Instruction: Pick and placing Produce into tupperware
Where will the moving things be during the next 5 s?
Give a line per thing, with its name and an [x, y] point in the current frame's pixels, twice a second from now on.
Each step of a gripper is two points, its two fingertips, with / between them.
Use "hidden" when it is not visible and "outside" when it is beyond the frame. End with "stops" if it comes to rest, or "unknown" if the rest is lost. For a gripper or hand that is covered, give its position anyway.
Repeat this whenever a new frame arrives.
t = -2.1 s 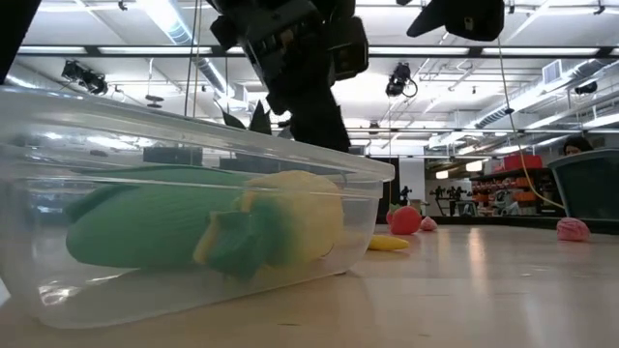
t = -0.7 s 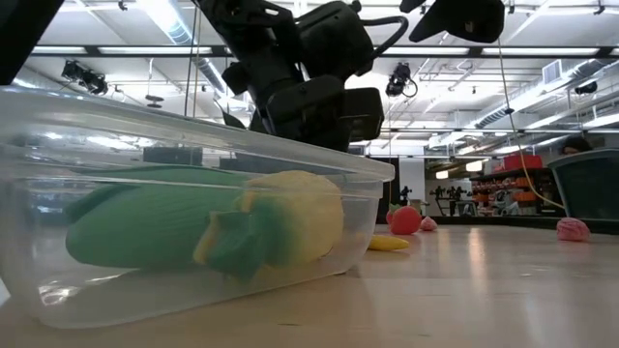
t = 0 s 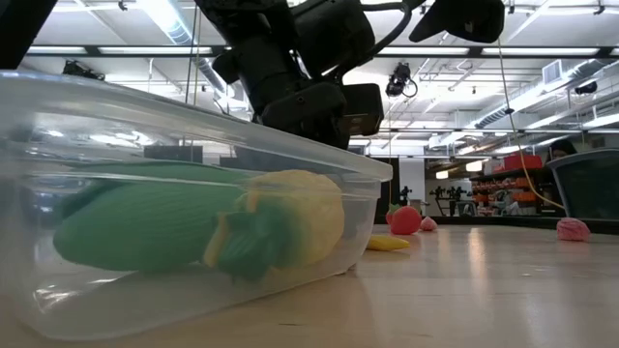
yellow toy banana: [373, 243] [379, 241] [366, 195] [272, 168] hidden hidden hidden hidden hidden hidden hidden
robot's left gripper: [341, 247]/[344, 244] [340, 248]/[342, 248] [335, 197]/[335, 196] [242, 139]/[242, 137] [220, 184]/[223, 168] [229, 162]/[249, 119] [250, 62]/[262, 11] [301, 122]/[312, 98] [307, 142]/[314, 131] stops
robot's right gripper: [403, 12]/[412, 40] [404, 12]/[412, 41] [405, 13]/[413, 42] [415, 36]/[424, 58] [417, 55]/[429, 70] [422, 124]/[436, 128] [399, 141]/[399, 143] [408, 192]/[402, 190] [393, 196]/[388, 191] [395, 206]/[388, 203] [395, 214]/[389, 209]

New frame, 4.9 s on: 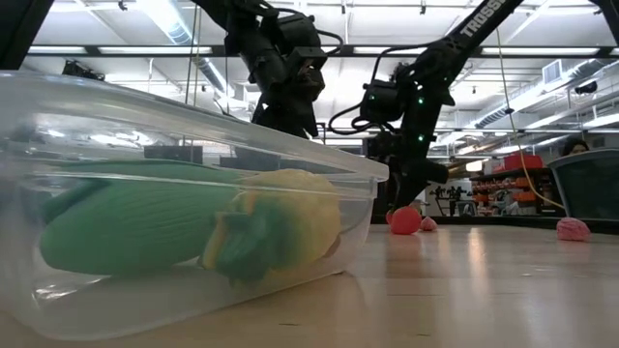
pinkish red toy strawberry: [396, 217] [399, 217] [386, 196] [369, 119] [324, 72] [274, 128] [272, 191] [262, 200] [259, 201] stops
robot's left gripper: [309, 144]/[316, 135] [309, 144]/[316, 135] [309, 144]/[316, 135] [286, 126]/[291, 121] [285, 130]/[293, 122] [282, 131]/[292, 121] [277, 132]/[288, 122] [318, 109]/[326, 96] [397, 134]/[410, 116] [424, 144]/[436, 128] [403, 163]/[418, 153]
robot's right gripper: [395, 214]/[388, 209] [394, 215]/[391, 212] [379, 203]/[379, 203] [352, 99]/[352, 99] [293, 2]/[293, 2] [254, 98]/[254, 98] [257, 128]/[258, 137] [354, 27]/[351, 58] [467, 20]/[472, 32] [482, 6]/[485, 19] [471, 19]/[477, 29]

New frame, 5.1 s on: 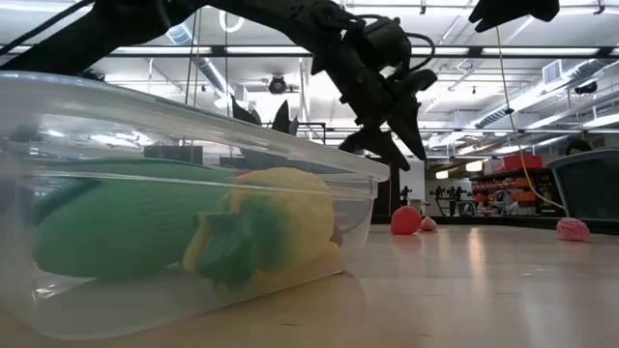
red toy strawberry: [405, 220] [405, 220] [405, 220] [402, 219] [384, 221] [363, 214] [336, 178] [309, 143] [274, 96] [206, 6] [196, 27]
robot's left gripper: [407, 166]/[422, 156] [410, 195]/[425, 187] [408, 208]/[422, 202] [414, 215]/[420, 213] [414, 210]/[415, 210] [388, 218]/[403, 212] [392, 220]/[394, 219] [384, 200]/[384, 200] [297, 108]/[297, 108] [261, 54]/[262, 54] [223, 23]/[224, 22]
robot's right gripper: [469, 22]/[476, 31] [465, 31]/[472, 39] [462, 34]/[470, 42] [462, 34]/[470, 42] [465, 36]/[472, 43] [467, 38]/[474, 45] stops

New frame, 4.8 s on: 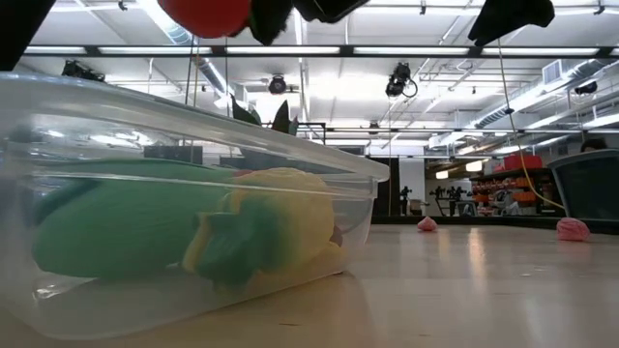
clear plastic container: [180, 206] [180, 206] [180, 206] [177, 204] [168, 197] [176, 192] [184, 187] [189, 184] stops
pinkish red toy strawberry: [256, 202] [256, 202] [256, 202] [256, 202] hidden hidden hidden [222, 205] stops
red toy strawberry: [206, 2] [180, 64] [159, 124] [142, 183] [100, 254] [117, 259] [135, 263] [145, 266] stops
round pink toy fruit: [573, 229] [573, 229] [573, 229] [573, 229] [573, 229] [573, 229] [573, 229] [578, 229] [591, 230] stops
green toy corn: [140, 219] [140, 219] [140, 220] [134, 222] [114, 222] [104, 223] [93, 224] [87, 224] stops
yellow toy pineapple: [265, 226] [265, 226] [265, 226] [268, 227] [278, 228] [285, 225] [293, 222] stops
robot's left gripper: [259, 42]/[260, 42] [176, 39]/[177, 39] [235, 135]/[236, 134] [260, 188]/[279, 185] [239, 182]/[323, 170] [321, 8]/outside [351, 50]/[356, 46] [348, 64]/[352, 62] stops
robot's right gripper: [469, 40]/[475, 46] [471, 39]/[478, 48] [478, 38]/[484, 49] [488, 46]/[493, 55] [514, 54]/[512, 62] [531, 94]/[525, 100] [567, 184]/[565, 186] [539, 184]/[549, 190] [575, 233]/[583, 230] [590, 238]/[597, 236] [609, 240]/[612, 238]

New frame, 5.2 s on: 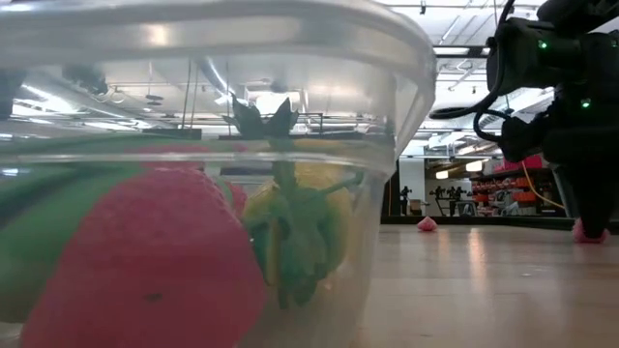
round pink toy fruit: [590, 230] hidden hidden [304, 122] hidden hidden hidden hidden hidden hidden hidden
robot's left gripper: [350, 63]/[351, 62] [328, 28]/[328, 27] outside outside outside [296, 11]/[301, 6] [408, 99]/[423, 86] [414, 186]/[431, 180] [421, 214]/[440, 209] [421, 228]/[437, 225] [424, 230]/[435, 228]
robot's right gripper: [596, 238]/[597, 237] [425, 105]/[425, 110] outside [320, 130]/[309, 140] [304, 120]/[285, 140] [418, 30]/[411, 56] outside outside outside/[508, 6] stops

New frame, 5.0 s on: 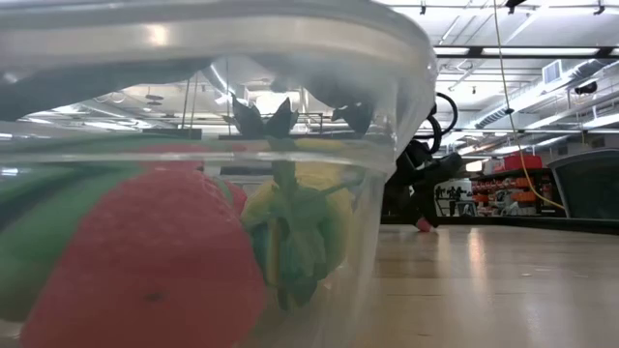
pointed pink toy fruit: [425, 224] [434, 197] hidden hidden [232, 169] [233, 191] [233, 200] stops
robot's left gripper: [424, 230]/[435, 228] [438, 201]/[444, 199] [390, 122]/[398, 118] [282, 74]/[300, 69] [217, 85]/[278, 70] [254, 28]/[309, 6] outside outside outside [160, 25]/[163, 17] outside
robot's right gripper: outside/[508, 7] outside/[508, 8] outside/[510, 8] outside/[510, 8] outside/[510, 8] outside/[511, 7] outside/[511, 2] outside outside outside/[495, 1] outside

